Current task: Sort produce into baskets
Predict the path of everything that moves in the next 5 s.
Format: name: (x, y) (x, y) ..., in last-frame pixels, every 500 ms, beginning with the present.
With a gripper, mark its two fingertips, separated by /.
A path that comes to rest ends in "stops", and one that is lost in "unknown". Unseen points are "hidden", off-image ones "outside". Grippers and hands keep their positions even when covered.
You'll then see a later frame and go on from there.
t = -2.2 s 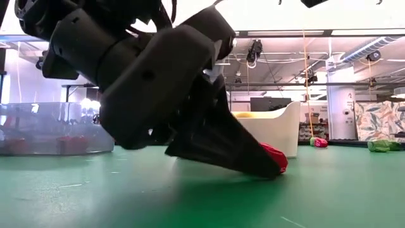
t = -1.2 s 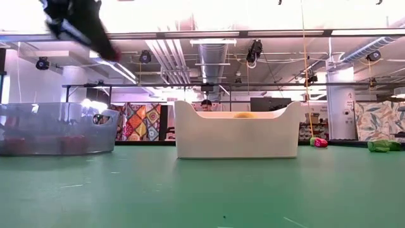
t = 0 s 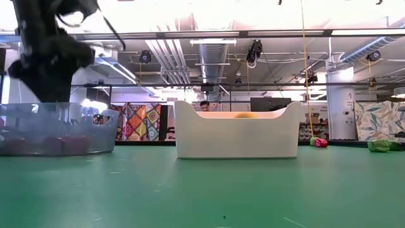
red pepper: (320, 142) (320, 142) (320, 142) (320, 142) (315, 141) (308, 140) hidden (172, 144) stops
robot's left gripper: (54, 113)/(64, 110) (117, 11)/outside outside outside outside outside outside outside outside (180, 81)/(181, 78) (182, 121)/(183, 116)
robot's right gripper: outside (294, 72)/(303, 67) (310, 120)/(322, 115) (313, 139)/(327, 135) (317, 145)/(327, 143) (264, 128)/(269, 129) (192, 130)/(196, 130) (171, 129)/(180, 132) (221, 89)/(225, 92) (225, 39)/(226, 50) (245, 51)/(245, 58)

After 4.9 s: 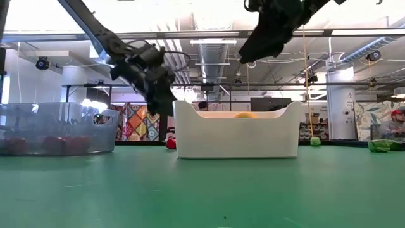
red pepper: (172, 144) (172, 144) (172, 144) (173, 144) (154, 109) (78, 80) (56, 113) (34, 146) stops
robot's left gripper: (181, 116)/(182, 110) (177, 131)/(173, 132) (178, 147)/(173, 148) (175, 150)/(173, 151) (154, 114)/(153, 113) (76, 85)/(77, 84) (49, 125)/(49, 126) (45, 116)/(50, 113) outside outside outside
robot's right gripper: (241, 54)/(241, 60) (252, 44)/(251, 50) (249, 46)/(248, 51) (250, 48)/(250, 54) (258, 56)/(256, 62) (265, 63)/(260, 70) (285, 77)/(276, 86) (298, 58)/(286, 73) (296, 53)/(284, 69) (288, 40)/(276, 60) (296, 36)/(282, 57)

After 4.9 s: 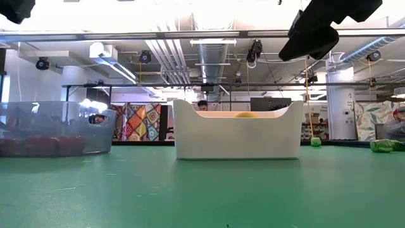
white basket: (238, 132) (238, 132) (238, 132) (238, 132) (238, 132) (238, 132) (238, 132) (236, 132) (232, 132) (229, 132) (228, 132)
robot's left gripper: outside (25, 62)/(25, 60) (112, 80)/(116, 79) (115, 110)/(123, 110) (101, 135)/(107, 136) (99, 140)/(105, 139) (95, 139)/(101, 138) (95, 140)/(104, 139) (91, 124)/(90, 122) (90, 143)/(83, 142) (108, 133)/(103, 133)
robot's right gripper: (296, 36)/(282, 57) (296, 36)/(281, 57) (298, 40)/(281, 58) (280, 60)/(266, 64) (290, 85)/(277, 85) (280, 89)/(270, 88) (288, 97)/(279, 95) (299, 104)/(289, 101) (298, 104)/(289, 101) (287, 107)/(281, 102) (282, 105)/(278, 101)

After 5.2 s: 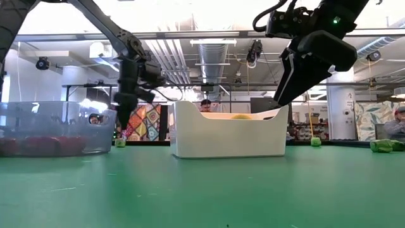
white basket: (228, 132) (228, 132) (234, 130) (239, 129) (242, 132) stops
robot's left gripper: (124, 129)/(123, 129) (122, 130)/(131, 131) (114, 136)/(128, 137) (119, 136)/(133, 136) (114, 136)/(128, 137) (97, 125)/(112, 126) (100, 135)/(113, 137) (108, 135)/(121, 137) (112, 135)/(126, 135) (103, 139)/(117, 140) (109, 139)/(123, 140)
robot's right gripper: (281, 103)/(277, 100) (283, 104)/(279, 101) (295, 108)/(287, 106) (305, 110)/(294, 108) (297, 93)/(287, 92) (304, 65)/(294, 69) (298, 59)/(289, 63) (300, 59)/(291, 63) (301, 61)/(292, 65) stops

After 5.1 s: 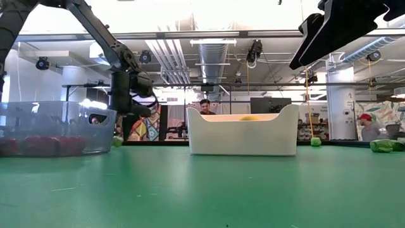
green pepper: (117, 141) (128, 142) (132, 143) (134, 140) (130, 120) (122, 80) hidden hidden hidden hidden hidden
robot's left gripper: (110, 141)/(124, 141) (120, 141)/(133, 140) (131, 143)/(142, 141) (133, 143)/(139, 142) (132, 120)/(137, 119) (119, 76)/(123, 73) (42, 0)/outside outside outside outside outside
robot's right gripper: (302, 64)/(293, 67) (310, 81)/(301, 82) (310, 81)/(301, 82) (309, 81)/(302, 83) (308, 76)/(300, 79) (299, 71)/(292, 74) (290, 41)/(282, 53) (299, 31)/(291, 48) (336, 22)/(314, 43) outside/(396, 38) outside

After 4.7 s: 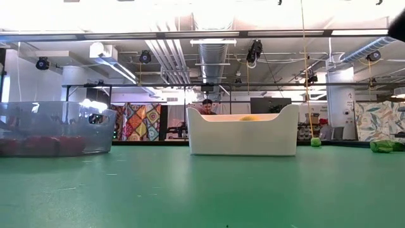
green pepper: hidden hidden hidden hidden hidden hidden (286, 153) (261, 158) (244, 161) (244, 161) (194, 77)
robot's left gripper: outside outside outside outside outside outside outside (211, 3)/outside (233, 88)/(257, 54) (244, 173)/(286, 179) (224, 145)/(229, 146)
robot's right gripper: outside outside outside outside outside outside (297, 152)/(294, 152) (301, 118)/(285, 121) (368, 51)/(337, 65) (401, 51)/(356, 62) (394, 72)/(363, 69)

